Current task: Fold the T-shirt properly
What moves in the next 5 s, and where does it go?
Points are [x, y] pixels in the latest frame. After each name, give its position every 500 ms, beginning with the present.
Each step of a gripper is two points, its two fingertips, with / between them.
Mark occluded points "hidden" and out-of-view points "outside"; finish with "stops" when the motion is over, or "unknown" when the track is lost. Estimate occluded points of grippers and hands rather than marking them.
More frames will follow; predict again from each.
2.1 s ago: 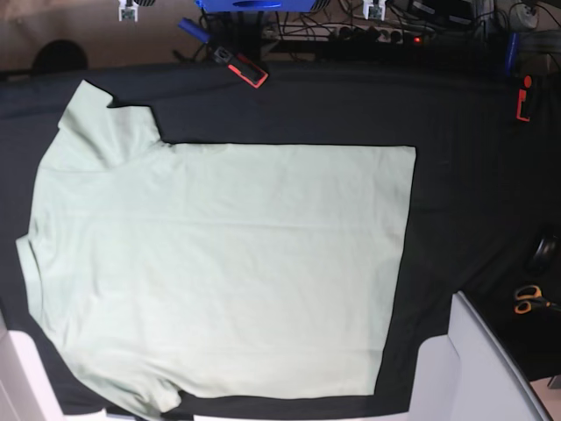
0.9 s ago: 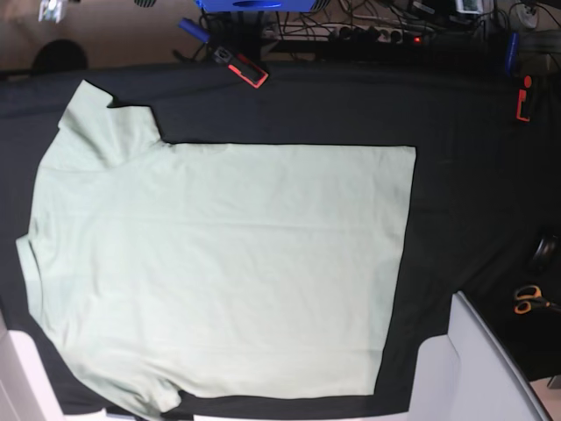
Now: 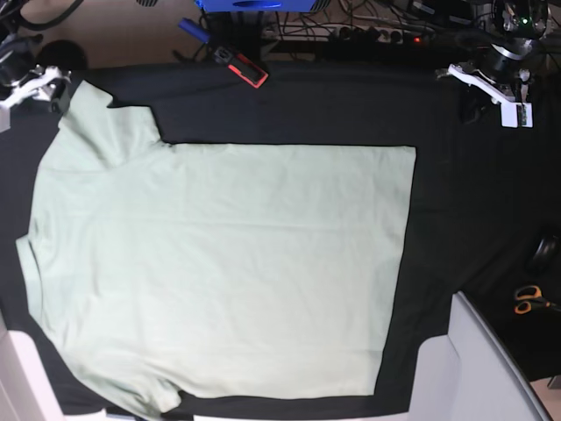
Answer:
robot's left gripper: [461, 113]/[461, 113] [462, 111]/[462, 111] [462, 110]/[462, 110] [461, 110]/[461, 110] [463, 106]/[451, 107] [455, 126]/[429, 133] [414, 147]/[389, 155] [397, 153]/[386, 157] [392, 145]/[390, 145] [405, 131]/[403, 132] [402, 154]/[401, 155]
robot's right gripper: [65, 107]/[38, 103] [89, 104]/[64, 95] [77, 102]/[56, 90] [96, 107]/[77, 100] [93, 100]/[92, 99] [93, 100]/[93, 99] [94, 100]/[93, 99] [92, 99]/[91, 99] [79, 87]/[78, 87] [73, 108]/[72, 108] [66, 131]/[65, 131]

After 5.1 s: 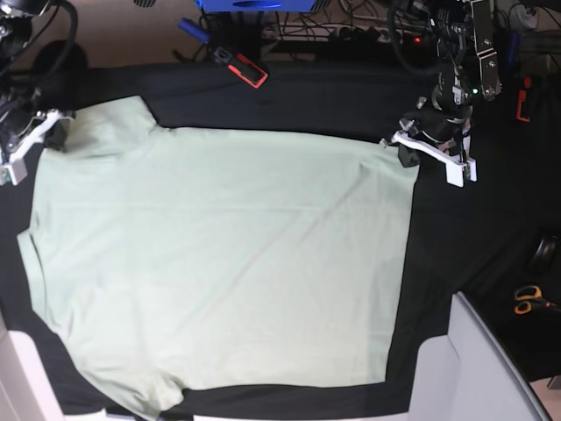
pale green T-shirt: [212, 253] [211, 261] [210, 271] [211, 278] [211, 286] [211, 290] [211, 292] stops
robot's left gripper: [402, 157]/[400, 158] [396, 181]/[395, 182] [394, 201]/[392, 202] [391, 217]/[390, 218] [390, 234]/[389, 235] [387, 234]/[386, 235] [384, 246]/[383, 247] [386, 261]/[384, 261] [389, 270]/[387, 270] [389, 263]/[388, 264] [384, 265]/[383, 265]
robot's right gripper: [63, 138]/[62, 138] [50, 173]/[49, 173] [60, 205]/[60, 204] [62, 230]/[61, 230] [56, 238]/[56, 238] [62, 259]/[61, 259] [61, 266]/[60, 266] [69, 277]/[69, 277] [73, 287]/[72, 287] [75, 294]/[75, 293] [75, 294]/[75, 293]

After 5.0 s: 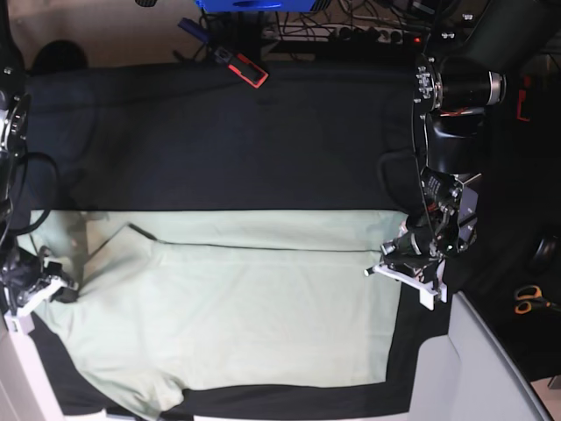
robot's left gripper: [384, 265]/[383, 265] [393, 266]/[391, 267] [394, 276]/[393, 277] [409, 275]/[384, 287] [440, 217]/[413, 229] [426, 194]/[401, 209] [426, 188]/[401, 202] [415, 191]/[385, 210] [400, 217]/[368, 243] [393, 224]/[374, 240] [378, 223]/[377, 225]
robot's right gripper: [75, 294]/[75, 293] [75, 300]/[74, 300] [74, 302]/[74, 301] [83, 306]/[57, 296] [30, 234]/[17, 208] [50, 240]/[48, 211] [46, 242]/[45, 233] [47, 238]/[47, 237] stops

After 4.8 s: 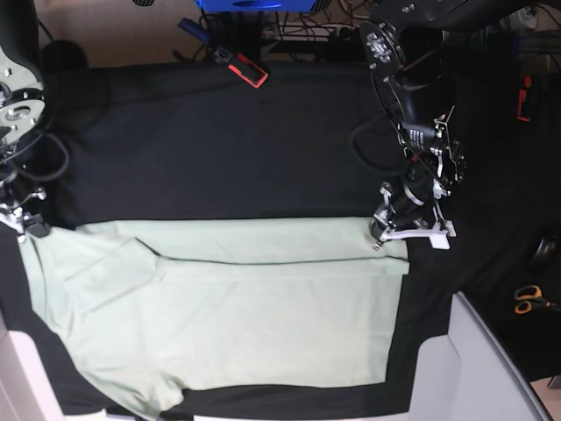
pale green T-shirt: [215, 301] [227, 294] [235, 289] [235, 288] [235, 288] [235, 288] [235, 288] [239, 280] [234, 270] [234, 244] [235, 220]
robot's left gripper: [378, 226]/[376, 228] [395, 207]/[394, 208] [401, 198]/[400, 200] [420, 177]/[400, 192] [447, 197]/[429, 215] [434, 193]/[411, 218] [410, 205]/[405, 209] [409, 192]/[407, 193] [408, 192]/[405, 193] [414, 157]/[411, 157] [419, 131]/[417, 132]
robot's right gripper: [46, 235]/[46, 234] [54, 233]/[54, 232] [57, 224]/[57, 223] [57, 223]/[57, 222] [58, 218]/[58, 218] [58, 219]/[58, 218] [57, 219]/[57, 218] [57, 213]/[57, 212] [53, 188]/[53, 187] [51, 154]/[50, 153] [53, 123]/[53, 122]

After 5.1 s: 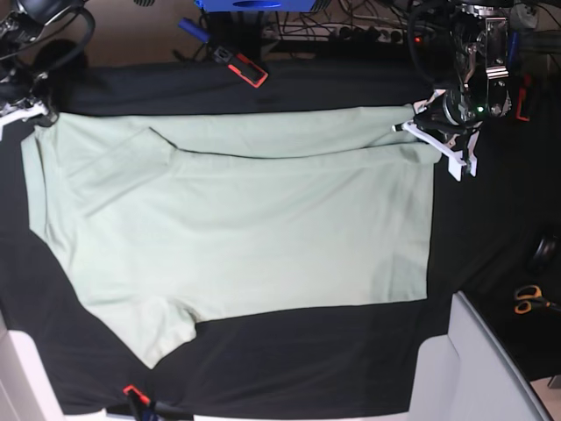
pale green T-shirt: [236, 216] [237, 197] [238, 188] [239, 182] stops
robot's left gripper: [420, 125]/[417, 125] [424, 111]/[421, 111] [427, 104]/[424, 104] [471, 80]/[449, 86] [472, 101]/[445, 113] [439, 167]/[439, 167] [447, 216]/[447, 216] [458, 193]/[457, 193] [464, 189]/[464, 189] [463, 194]/[462, 194] [468, 216]/[439, 237]
robot's right gripper: [53, 120]/[53, 119] [55, 98]/[54, 98] [53, 89]/[53, 89] [59, 85]/[44, 73] [25, 92]/[5, 77] [44, 174]/[20, 170] [70, 265]/[49, 259] [99, 262]/[71, 250] [110, 259]/[84, 253] [101, 260]/[101, 260] [102, 263]/[101, 263]

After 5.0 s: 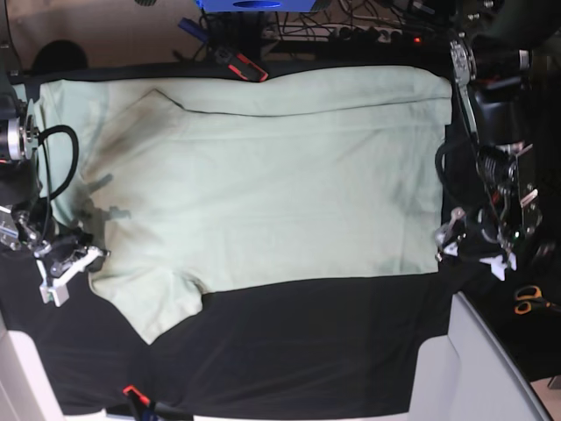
robot's left gripper: [468, 216]/[439, 237] [448, 232]/[415, 249] [445, 240]/[411, 257] [448, 260]/[413, 275] [448, 254]/[412, 263] [432, 257]/[404, 263] [420, 259]/[418, 259] [423, 279]/[422, 280] [434, 257]/[433, 257] [432, 243]/[431, 243] [427, 228]/[426, 229]
robot's right gripper: [102, 263]/[101, 263] [99, 263]/[98, 262] [96, 265]/[96, 265] [96, 264]/[96, 264] [96, 264]/[95, 264] [95, 264]/[95, 264] [96, 264]/[95, 264] [90, 288]/[89, 288] [85, 279]/[85, 279] [87, 273]/[87, 273] [75, 246]/[75, 246]

